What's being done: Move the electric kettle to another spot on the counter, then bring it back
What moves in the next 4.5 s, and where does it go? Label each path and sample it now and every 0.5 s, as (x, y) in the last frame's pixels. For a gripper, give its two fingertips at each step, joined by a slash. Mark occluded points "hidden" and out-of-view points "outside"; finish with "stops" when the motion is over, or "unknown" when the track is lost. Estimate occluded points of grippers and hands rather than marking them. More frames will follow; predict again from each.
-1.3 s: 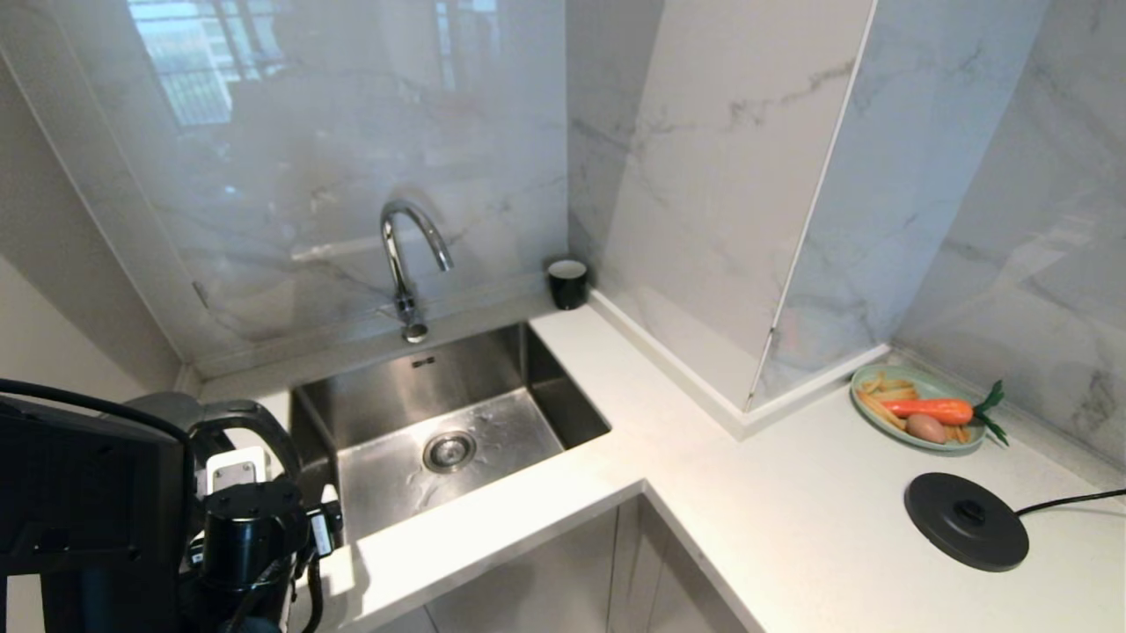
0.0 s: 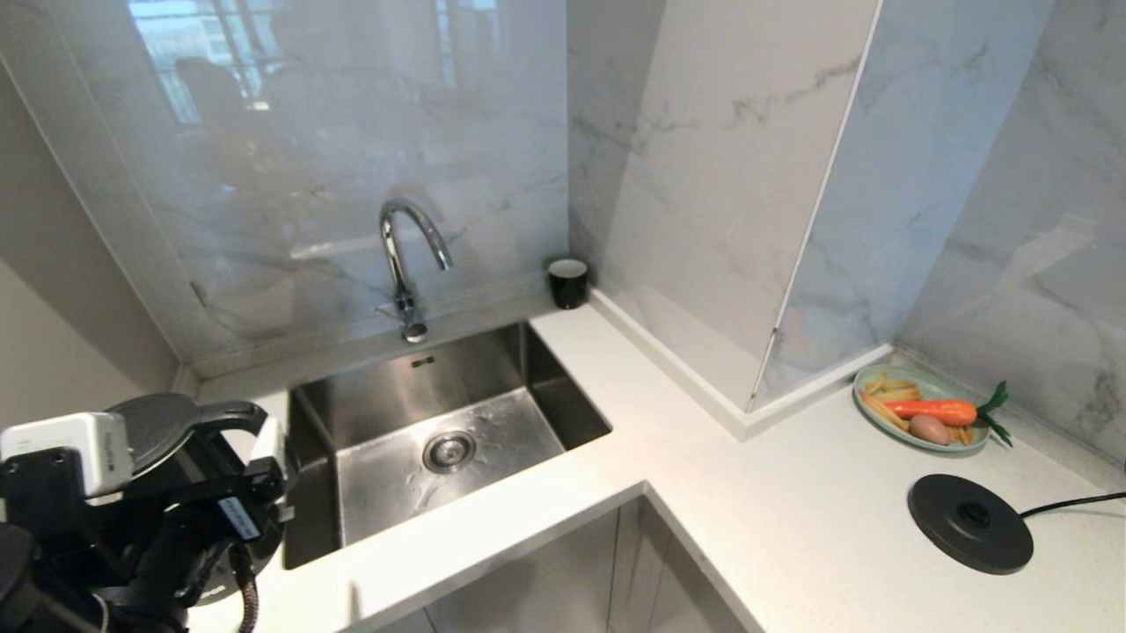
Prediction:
robot's left gripper: (122, 456)/(271, 419) outside outside outside outside outside outside outside stops

